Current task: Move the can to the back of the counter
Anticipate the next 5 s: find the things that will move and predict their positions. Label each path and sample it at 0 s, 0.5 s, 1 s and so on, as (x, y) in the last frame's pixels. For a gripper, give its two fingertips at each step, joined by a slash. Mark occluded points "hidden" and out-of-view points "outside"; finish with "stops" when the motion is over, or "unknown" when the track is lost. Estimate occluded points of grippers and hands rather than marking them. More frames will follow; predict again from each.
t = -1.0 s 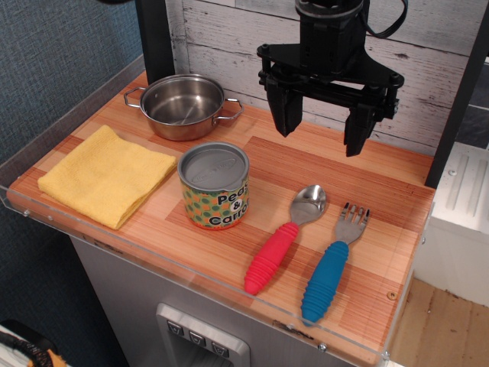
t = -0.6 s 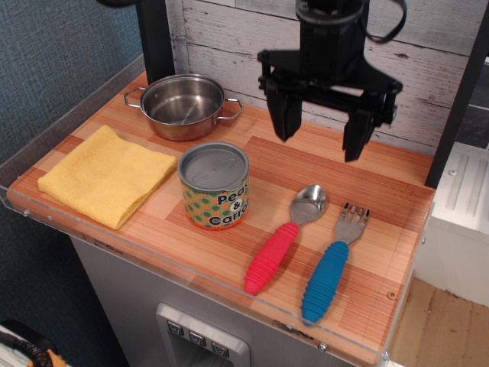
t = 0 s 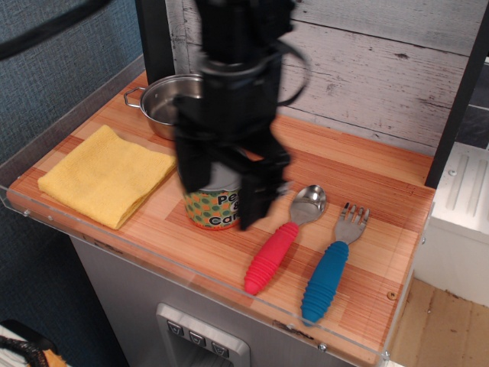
peas and carrots can: (215, 186) (215, 186) (215, 186) (224, 178) (252, 161) (280, 145) (303, 137) (311, 134) stops
black robot gripper: (193, 190)/(248, 227) (151, 195)/(193, 233) (138, 194)/(175, 230) (164, 177)/(198, 211) (198, 158)/(229, 191) (232, 138)/(260, 171) (256, 132)/(284, 164) (266, 135)/(297, 165) (244, 116)/(279, 146) (177, 128)/(226, 148) (120, 143)/(178, 145)

